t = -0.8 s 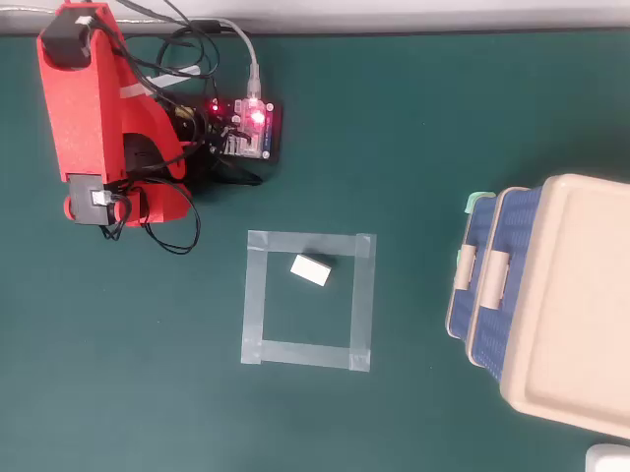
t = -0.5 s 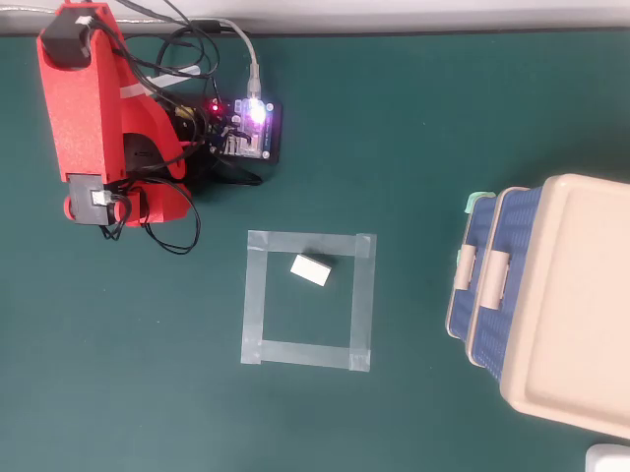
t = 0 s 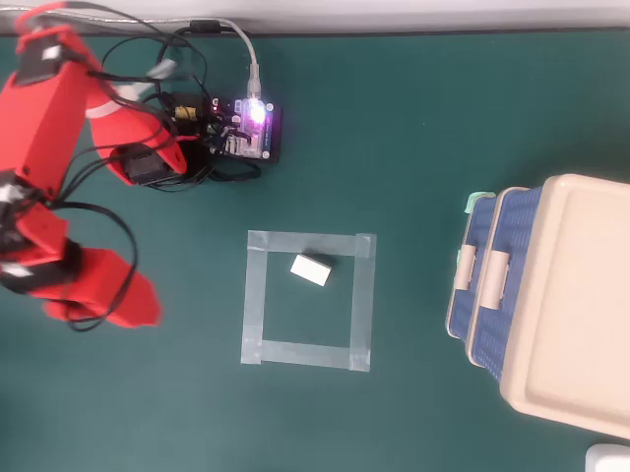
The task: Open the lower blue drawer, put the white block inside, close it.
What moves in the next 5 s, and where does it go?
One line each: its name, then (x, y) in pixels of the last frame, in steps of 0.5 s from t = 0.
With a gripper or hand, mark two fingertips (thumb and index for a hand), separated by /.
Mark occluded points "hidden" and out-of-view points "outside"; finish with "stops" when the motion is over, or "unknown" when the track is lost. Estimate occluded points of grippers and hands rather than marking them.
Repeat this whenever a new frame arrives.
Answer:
white block: (311, 269) (311, 269) (311, 269) (311, 269) (311, 269) (311, 269) (311, 269) (311, 269) (311, 269) (341, 266) (390, 261)
blue drawer with beige handle: (521, 278) (521, 278) (521, 278) (521, 278) (521, 278) (468, 268) (436, 262) stops
human hand: outside outside outside (41, 470)/(22, 457) outside outside outside (3, 470)/(10, 459) (8, 469)/(13, 452) outside outside
gripper: (126, 320)/(162, 317) (333, 271)/(351, 269) (406, 268)/(414, 263) (461, 266)/(469, 259) (473, 262)/(477, 261) (376, 243)/(378, 243) (289, 232)/(315, 225) (305, 291)/(320, 266) (309, 286)/(324, 265) (313, 268)/(319, 261) (355, 254)/(364, 250)

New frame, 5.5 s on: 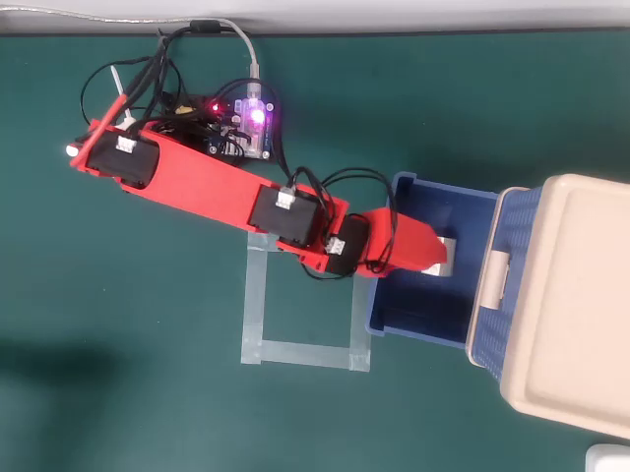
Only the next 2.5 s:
blue drawer with beige handle: (436, 262) (443, 263) (491, 273) (521, 278) stops
gripper: (417, 259)/(436, 255) (298, 250)/(328, 247) (444, 285)/(475, 280) (211, 326)/(241, 342) (161, 207)/(190, 204) (158, 200)/(185, 203)

